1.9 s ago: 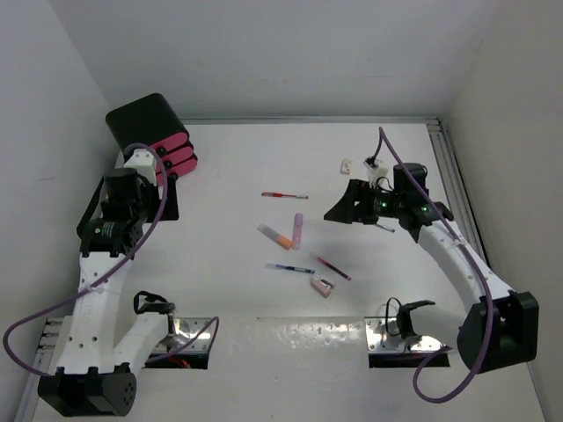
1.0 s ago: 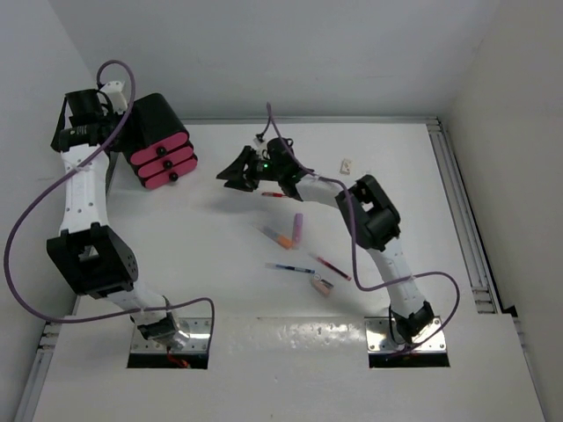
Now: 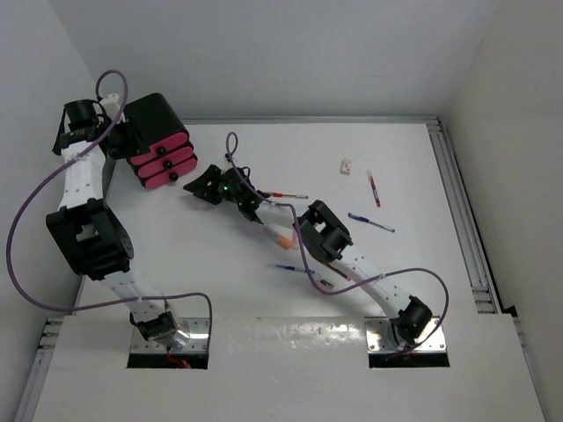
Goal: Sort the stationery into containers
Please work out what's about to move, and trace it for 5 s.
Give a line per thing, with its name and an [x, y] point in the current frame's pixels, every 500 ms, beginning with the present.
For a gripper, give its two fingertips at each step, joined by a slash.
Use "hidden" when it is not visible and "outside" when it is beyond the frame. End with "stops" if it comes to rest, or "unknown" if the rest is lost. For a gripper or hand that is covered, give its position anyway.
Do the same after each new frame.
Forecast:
robot's left gripper: [139, 151]/[150, 150] [141, 157]/[152, 155] [145, 163]/[156, 161] [154, 175]/[166, 176] [169, 192]/[177, 201] [180, 215]/[181, 224] [188, 221]/[186, 229] [182, 205]/[182, 212] [180, 214]/[181, 221] [170, 197]/[175, 203] [177, 209]/[180, 215]
robot's right gripper: [185, 188]/[194, 193] [184, 188]/[192, 189] [186, 187]/[195, 188] [219, 149]/[226, 148] [212, 111]/[221, 103] [222, 154]/[230, 149] [258, 143]/[266, 141] [259, 149]/[266, 148] [260, 153]/[268, 152] [286, 140]/[295, 138] [294, 138]/[306, 136]

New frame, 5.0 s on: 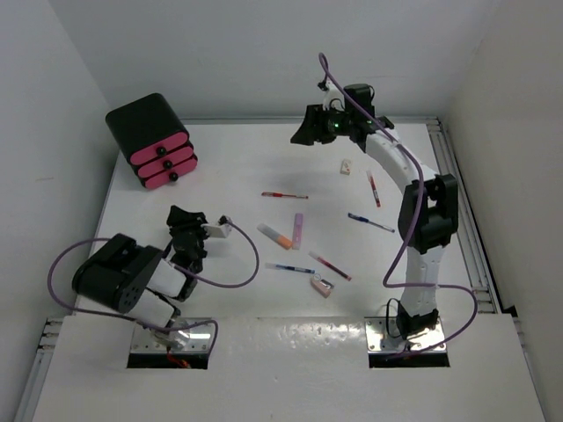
pink bottom drawer: [163, 165] [163, 165] [163, 165] [163, 165] [163, 165] [163, 165] [163, 165] [163, 165] [163, 165] [167, 170] [174, 178]
robot's left gripper: [175, 205]/[179, 212] [182, 197]/[185, 204] [188, 189]/[190, 197] [189, 191]/[191, 200] [179, 181]/[183, 189] [181, 174]/[184, 183] [179, 174]/[182, 182] [175, 174]/[178, 182] [174, 173]/[177, 180] [179, 180]/[181, 186] [190, 190]/[191, 196]
robot's right gripper: [293, 140]/[305, 138] [296, 142]/[310, 141] [302, 144]/[317, 140] [322, 148]/[340, 140] [325, 145]/[342, 134] [325, 145]/[343, 135] [325, 145]/[343, 135] [324, 149]/[341, 138] [323, 149]/[341, 139] [324, 153]/[341, 143] [325, 156]/[343, 146]

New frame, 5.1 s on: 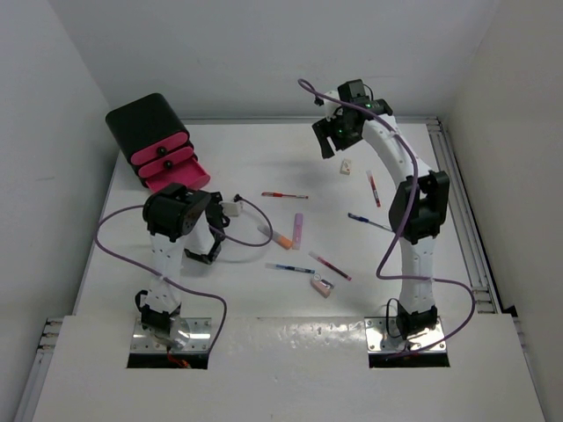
red gel pen: [285, 195] [285, 195] [285, 195] [285, 195] [285, 195] [285, 195] [285, 195] [285, 195] [281, 196] [260, 197] [202, 165]
robot's left gripper: [190, 191]/[192, 197] [195, 193]/[199, 204] [208, 202]/[211, 214] [238, 174]/[249, 185] [276, 161]/[282, 184] [282, 171]/[285, 183] [284, 179]/[286, 191] [283, 189]/[285, 201] [283, 195]/[283, 197] [258, 195]/[259, 197] [197, 166]/[198, 167]
robot's right gripper: [326, 156]/[343, 146] [330, 160]/[348, 151] [335, 162]/[353, 153] [343, 167]/[361, 161] [361, 184]/[378, 180] [368, 188]/[385, 186] [373, 188]/[390, 186] [372, 190]/[390, 188] [372, 188]/[390, 186] [368, 186]/[386, 186] [360, 188]/[376, 188]

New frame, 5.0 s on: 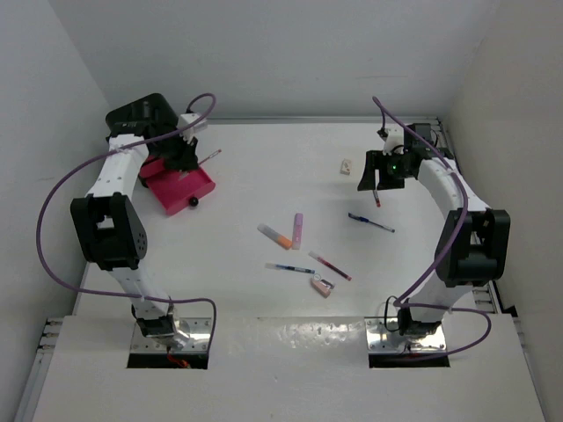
red gel pen: [200, 164] [182, 182] [185, 190] hidden hidden hidden hidden hidden hidden hidden hidden
blue pen with clear cap: [290, 268] [290, 268] [290, 268] [290, 268] [290, 268] [290, 268] [290, 268] [277, 249] [240, 184] [194, 187] [180, 183]
robot's left gripper: [197, 166]/[198, 167] [179, 185]/[181, 186] [177, 184]/[182, 188] [223, 178]/[227, 190] [277, 243]/[276, 255] [298, 259]/[296, 271] [295, 269]/[294, 275] [284, 256]/[284, 257] [243, 179]/[244, 180] [199, 184]/[199, 185] [186, 180]/[186, 181]
robot's right gripper: [360, 188]/[376, 188] [358, 189]/[375, 189] [358, 189]/[375, 189] [359, 195]/[376, 194] [365, 199]/[383, 198] [378, 216]/[395, 215] [381, 222]/[400, 219] [378, 228]/[393, 220] [380, 232]/[386, 223] [386, 227]/[387, 225] [386, 224]/[387, 223]

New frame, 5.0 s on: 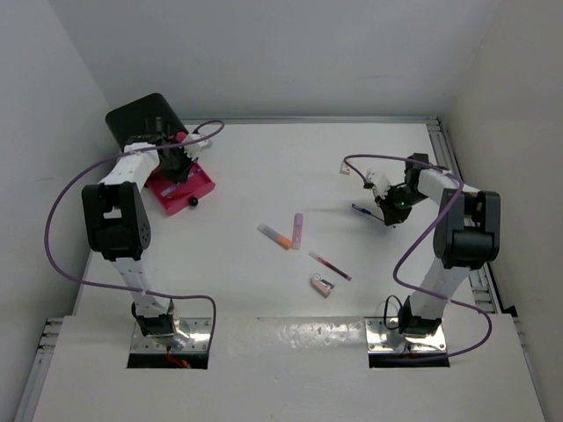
blue gel pen: [374, 216] [364, 209] [336, 199] [303, 204] [300, 205] [297, 205] hidden hidden [179, 164] [180, 170] [182, 179]
robot's left gripper: [185, 180]/[186, 180] [184, 175]/[191, 183] [245, 141]/[250, 153] [285, 189]/[283, 201] [295, 199]/[291, 210] [294, 207]/[294, 209] [256, 177]/[257, 180] [206, 160]/[207, 162] [190, 165]/[191, 166] [186, 168]/[188, 169] [186, 181]/[187, 183]
robot's right gripper: [386, 223]/[386, 222] [376, 216]/[377, 216] [338, 192]/[339, 191] [312, 211]/[313, 211] [309, 213]/[309, 213] [305, 213]/[306, 212] [356, 192]/[361, 192] [372, 186]/[380, 184] [375, 192]/[382, 190] [376, 194]/[378, 194] [375, 194]/[376, 194]

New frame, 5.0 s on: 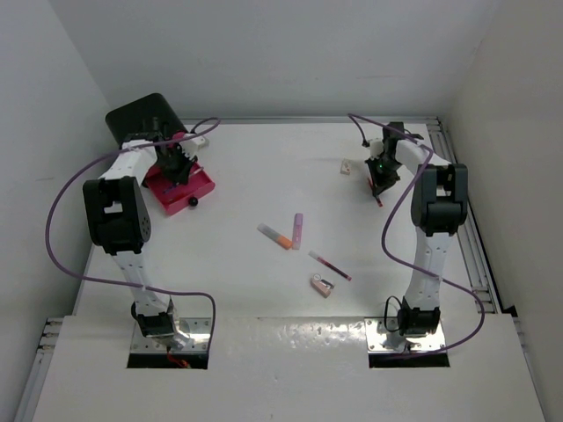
red pen with clear cap: [374, 188] [360, 185] [331, 187] [304, 197] [297, 204] [293, 206] [289, 204] hidden [183, 186] stops
robot's left gripper: [186, 181]/[187, 183] [181, 185]/[186, 190] [224, 142]/[228, 156] [281, 189]/[277, 204] [293, 193]/[288, 207] [294, 199]/[289, 211] [290, 207]/[289, 210] [225, 167]/[226, 169] [188, 183]/[189, 185] [182, 185]/[185, 188] [186, 169]/[194, 177]
robot's right gripper: [375, 194]/[376, 194] [367, 193]/[368, 193] [336, 190]/[337, 190] [308, 202]/[308, 202] [300, 208]/[301, 208] [295, 212]/[295, 212] [293, 213]/[297, 211] [337, 223]/[342, 221] [347, 237]/[354, 232] [347, 238]/[354, 233] [342, 248]/[348, 242]

